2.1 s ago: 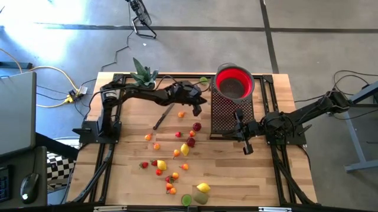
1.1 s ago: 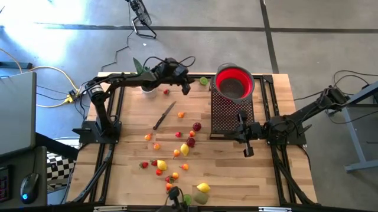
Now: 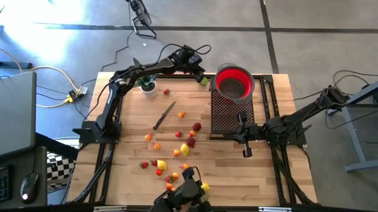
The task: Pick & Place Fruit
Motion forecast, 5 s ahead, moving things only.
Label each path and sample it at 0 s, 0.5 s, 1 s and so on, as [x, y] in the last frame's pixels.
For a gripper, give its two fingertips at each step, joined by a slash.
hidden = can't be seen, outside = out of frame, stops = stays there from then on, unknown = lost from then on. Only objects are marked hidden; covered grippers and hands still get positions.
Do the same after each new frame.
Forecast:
robot's left gripper: [204, 70]/[204, 70] [205, 72]/[205, 72] [204, 75]/[204, 75] [203, 76]/[203, 76] [202, 77]/[202, 77] [202, 76]/[202, 76] [203, 77]/[203, 77] [201, 79]/[201, 79] [198, 82]/[198, 82] [203, 78]/[203, 78] [201, 73]/[203, 81]

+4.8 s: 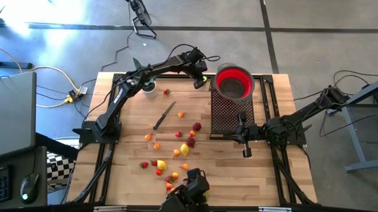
yellow lemon: hidden hidden hidden hidden [204, 189] [204, 189] hidden hidden hidden hidden [196, 171]
orange cherry: [169, 186] [169, 186] [169, 186] [162, 188] [160, 187] [164, 185] [163, 185] [163, 185] [162, 185] stops

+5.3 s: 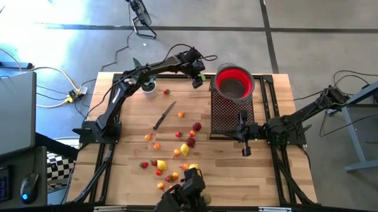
green kiwi half: [201, 77] [199, 70] [205, 68] [217, 73] [225, 77] [230, 82] [234, 86] [233, 83] [226, 87] [227, 88] [227, 90]
yellow lemon: [194, 168] [189, 164] [187, 163] [187, 162] [188, 160] [189, 157] [191, 154] [192, 153] [195, 151] stops
robot's left gripper: [200, 75]/[202, 81] [199, 67]/[201, 73] [205, 64]/[205, 71] [220, 68]/[220, 76] [226, 76]/[226, 83] [225, 79]/[226, 86] [224, 76]/[226, 85] [222, 76]/[222, 79] [221, 77]/[221, 78] [216, 84]/[216, 84] [185, 98]/[185, 98]
robot's right gripper: [223, 134]/[223, 134] [224, 138]/[224, 138] [227, 146]/[227, 146] [227, 146]/[227, 146] [228, 148]/[228, 148] [227, 148]/[227, 148] [227, 148]/[227, 148] [228, 147]/[228, 147] [227, 146]/[227, 146] stops

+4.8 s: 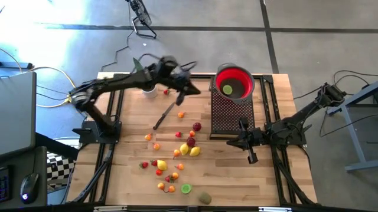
robot's left gripper: [199, 94]/[199, 94] [168, 106]/[168, 106] [155, 120]/[155, 120] [147, 123]/[147, 123] [148, 124]/[151, 127] [147, 121]/[153, 127] [150, 123]/[156, 129] [150, 121]/[157, 126] [152, 123]/[158, 129] [153, 121]/[159, 126] [151, 124]/[157, 130]

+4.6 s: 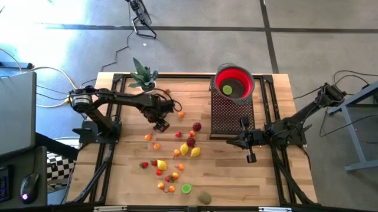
black-handled knife: [164, 115] [164, 115] [164, 115] [166, 114] [167, 113] [169, 111] [181, 108] [192, 98] [201, 101] [205, 108] [208, 117]
robot's left gripper: [153, 121]/[159, 126] [151, 125]/[157, 130] [152, 124]/[157, 129] [153, 125]/[156, 127] [154, 125]/[155, 127] [157, 122]/[158, 124] [170, 119]/[171, 121] [180, 111]/[181, 113] [187, 113]/[187, 116] [187, 124]/[187, 127] [188, 125]/[189, 127]
robot's right gripper: [227, 142]/[227, 142] [227, 142]/[227, 142] [227, 142]/[227, 142] [227, 142]/[227, 142] [227, 142]/[227, 142] [235, 151]/[235, 151] [244, 159]/[244, 159] [244, 160]/[244, 160] [246, 165]/[246, 165] stops

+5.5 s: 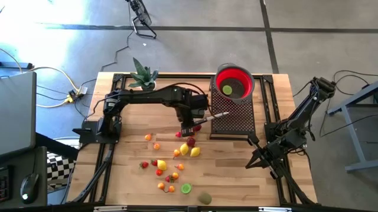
black-handled knife: [210, 118] [215, 117] [218, 115] [217, 114] [217, 112] [218, 111] [223, 111] [229, 111] [237, 107] [244, 97] [246, 95]
robot's left gripper: [191, 125]/[191, 128] [195, 125]/[195, 127] [197, 120]/[198, 123] [196, 121]/[197, 123] [197, 119]/[197, 122] [198, 119]/[199, 121] [203, 119]/[203, 121] [206, 117]/[206, 119] [220, 114]/[220, 117] [227, 108]/[226, 111] [228, 108]/[227, 111]
robot's right gripper: [247, 168]/[247, 168] [247, 168]/[247, 168] [247, 168]/[247, 168] [247, 168]/[247, 168] [247, 168]/[247, 168] [247, 168]/[247, 168] [247, 168]/[247, 168] [247, 168]/[247, 168] [245, 165]/[245, 165] [242, 134]/[242, 134] [241, 114]/[242, 112]

